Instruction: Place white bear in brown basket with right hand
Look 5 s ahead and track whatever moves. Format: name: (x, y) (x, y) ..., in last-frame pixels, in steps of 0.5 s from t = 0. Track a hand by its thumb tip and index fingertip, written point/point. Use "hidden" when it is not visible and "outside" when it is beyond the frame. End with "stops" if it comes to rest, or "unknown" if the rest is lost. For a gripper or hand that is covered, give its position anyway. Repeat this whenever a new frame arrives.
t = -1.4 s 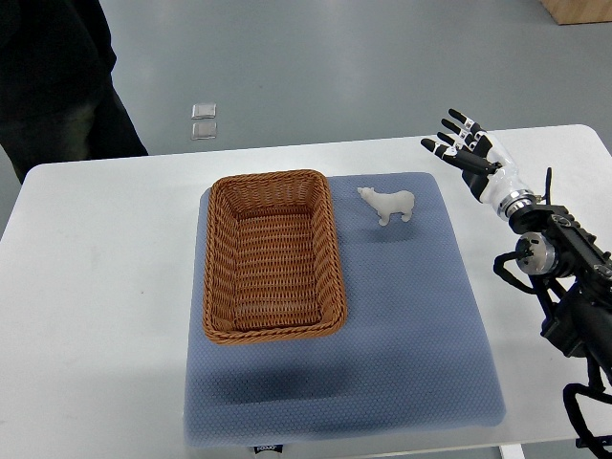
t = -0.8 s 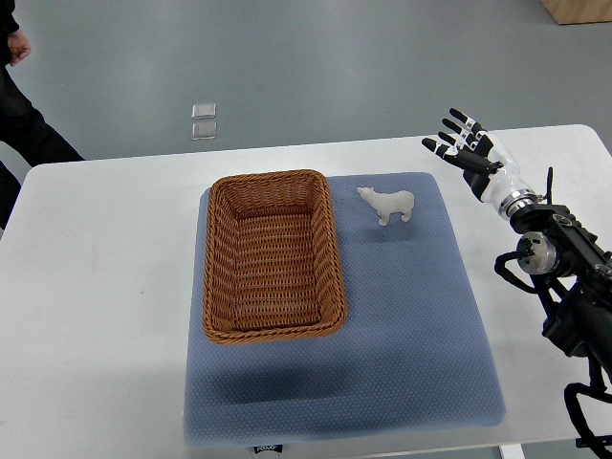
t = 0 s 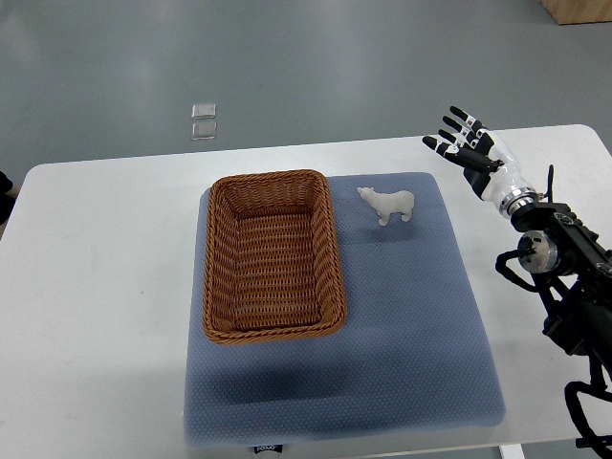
white toy bear: (388, 205) (388, 205) (388, 205) (388, 205) (388, 205) (388, 205) (388, 205) (390, 203) (392, 200) (375, 185) (331, 168)
white and black robot hand: (425, 140)/(452, 109) (424, 139)/(452, 107) (423, 139)/(451, 107) (420, 146)/(445, 109) (413, 174)/(422, 121) (405, 201)/(400, 138) (398, 223)/(381, 164) (399, 224)/(382, 174) (402, 219)/(388, 181) (384, 201)/(372, 170) (343, 180)/(328, 147)

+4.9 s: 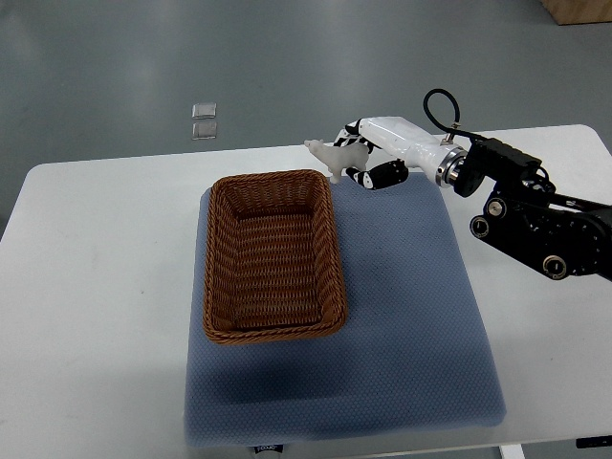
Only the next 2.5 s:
white toy bear: (339, 158) (299, 207) (264, 250) stops
white and black robot hand: (348, 172)/(337, 142) (323, 208)/(294, 165) (304, 237)/(259, 181) (336, 172)/(324, 106) (376, 147)/(397, 94) (402, 138)/(431, 107)

